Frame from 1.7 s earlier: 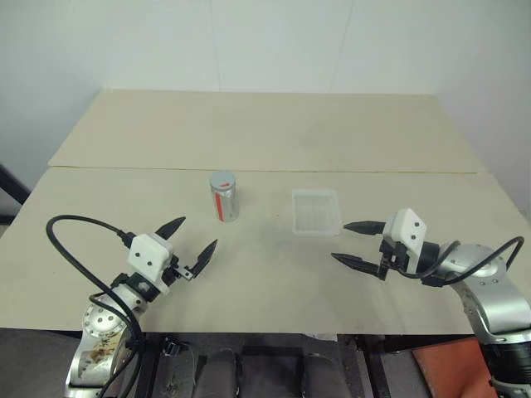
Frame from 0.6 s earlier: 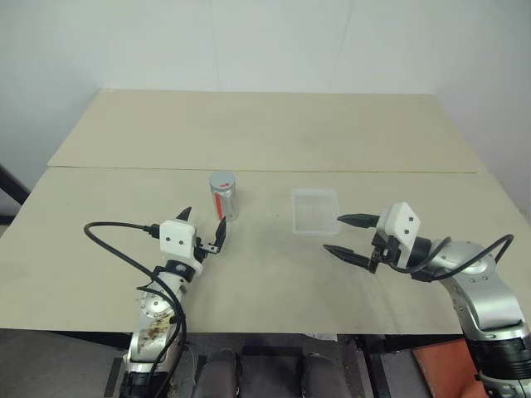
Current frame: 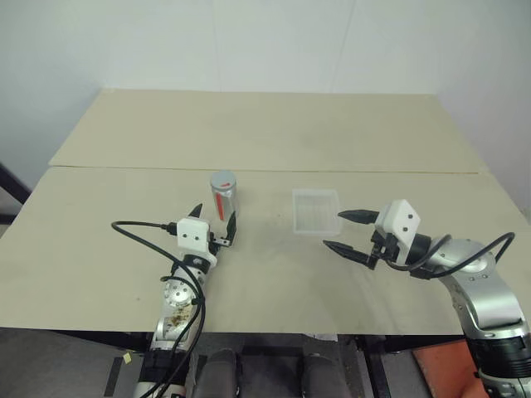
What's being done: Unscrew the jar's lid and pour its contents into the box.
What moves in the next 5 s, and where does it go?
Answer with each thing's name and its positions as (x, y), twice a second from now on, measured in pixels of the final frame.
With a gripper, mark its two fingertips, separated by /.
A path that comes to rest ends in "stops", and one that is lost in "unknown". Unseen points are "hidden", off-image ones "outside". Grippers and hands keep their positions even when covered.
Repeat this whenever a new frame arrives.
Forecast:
silver jar with red stripe: (225, 200) (227, 199) (227, 199) (226, 200) (226, 200) (226, 203) (228, 207) (239, 211) (255, 213) (256, 211) (261, 216)
gray lid with red mark: (222, 181) (225, 179) (225, 180) (223, 181) (224, 181) (225, 184) (228, 188) (239, 191) (255, 193) (256, 191) (262, 196)
left gripper: (202, 203)/(235, 211) (207, 195)/(239, 202) (212, 189)/(243, 197) (212, 189)/(245, 196) (214, 188)/(240, 192) (217, 189)/(240, 194) (219, 195)/(243, 203) (230, 199)/(254, 211) (246, 202)/(270, 215) (248, 201)/(272, 213) (254, 204)/(277, 219)
right gripper: (338, 214)/(323, 240) (342, 209)/(326, 235) (346, 206)/(329, 232) (344, 208)/(327, 234) (342, 209)/(326, 235) (325, 193)/(306, 217) (278, 177)/(255, 200) (254, 175)/(230, 198) (255, 177)/(231, 200) (257, 177)/(234, 197) (260, 182)/(241, 204)

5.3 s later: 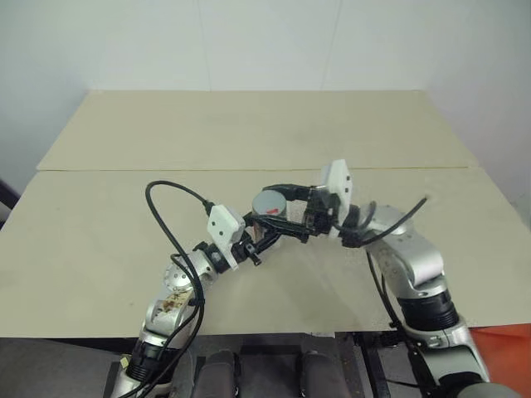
silver jar with red stripe: (269, 223) (278, 229) (273, 222) (271, 217) (268, 212) (266, 210) (267, 210) (272, 214) (279, 220) stops
gray lid with red mark: (270, 204) (279, 211) (273, 204) (271, 198) (268, 194) (266, 192) (267, 192) (272, 196) (280, 202) stops
left gripper: (264, 211)/(284, 228) (275, 215)/(295, 233) (268, 209)/(289, 227) (265, 204)/(286, 221) (261, 200)/(283, 215) (259, 198)/(282, 213) (259, 198)/(282, 214) (266, 202)/(287, 219) (276, 207)/(295, 225) stops
right gripper: (263, 189)/(251, 216) (262, 198)/(268, 230) (265, 191)/(270, 233) (271, 178)/(264, 216) (272, 166)/(252, 201) (269, 166)/(244, 197) (264, 174)/(244, 200) (263, 182)/(255, 209) (263, 189)/(269, 222) (263, 186)/(271, 226) (261, 178)/(270, 225)

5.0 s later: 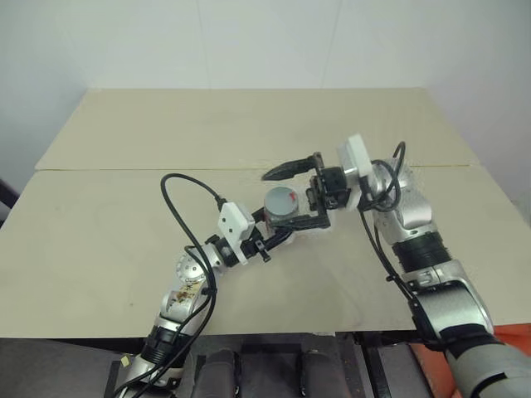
right gripper: (261, 178)/(270, 225) (269, 177)/(273, 221) (278, 177)/(278, 219) (289, 180)/(288, 222) (300, 184)/(298, 226) (270, 178)/(267, 225) (267, 177)/(262, 221) (283, 181)/(279, 223) (292, 183)/(289, 224) (302, 184)/(297, 224) (288, 187)/(285, 229)

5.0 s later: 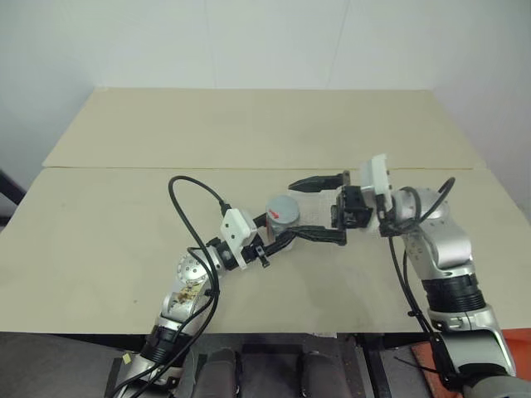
silver jar with red stripe: (282, 226) (283, 226) (283, 227) (284, 227) (264, 217) (253, 221) (254, 209) (274, 181) (291, 171) (302, 166) (302, 154)
gray lid with red mark: (283, 210) (285, 211) (286, 206) (288, 200) (367, 210) (377, 248) (377, 249) (378, 250) stops
left gripper: (278, 211)/(300, 229) (280, 212)/(300, 231) (281, 214)/(301, 232) (281, 215)/(302, 233) (260, 204)/(281, 220) (248, 208)/(270, 225) (250, 198)/(272, 214) (273, 171)/(285, 187) (298, 160)/(304, 173) (313, 164)/(319, 165) (308, 158)/(319, 143)
right gripper: (288, 187)/(285, 229) (277, 190)/(274, 231) (278, 188)/(275, 223) (281, 183)/(277, 212) (368, 199)/(350, 212) (381, 238)/(361, 247) (392, 221)/(366, 242) (388, 211)/(362, 236) (390, 208)/(360, 233) (391, 204)/(360, 228) (392, 198)/(358, 222)

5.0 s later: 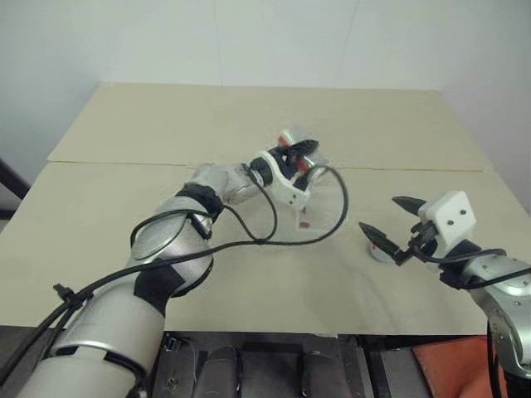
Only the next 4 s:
silver jar with red stripe: (302, 154) (255, 150) (220, 174) (223, 193) (224, 206) (223, 206) (225, 206) (222, 206) (221, 206)
left gripper: (308, 158)/(319, 143) (247, 142)/(268, 151) (211, 168)/(236, 170) (213, 185)/(237, 188) (210, 200)/(239, 207) (200, 222)/(229, 236) (194, 236)/(221, 260) (201, 235)/(225, 264) (202, 232)/(226, 265)
right gripper: (392, 198)/(358, 222) (382, 197)/(351, 221) (370, 198)/(340, 223) (369, 198)/(340, 222) (367, 197)/(339, 222) (365, 198)/(338, 224) (374, 208)/(352, 238) (403, 223)/(388, 260) (405, 227)/(394, 268)

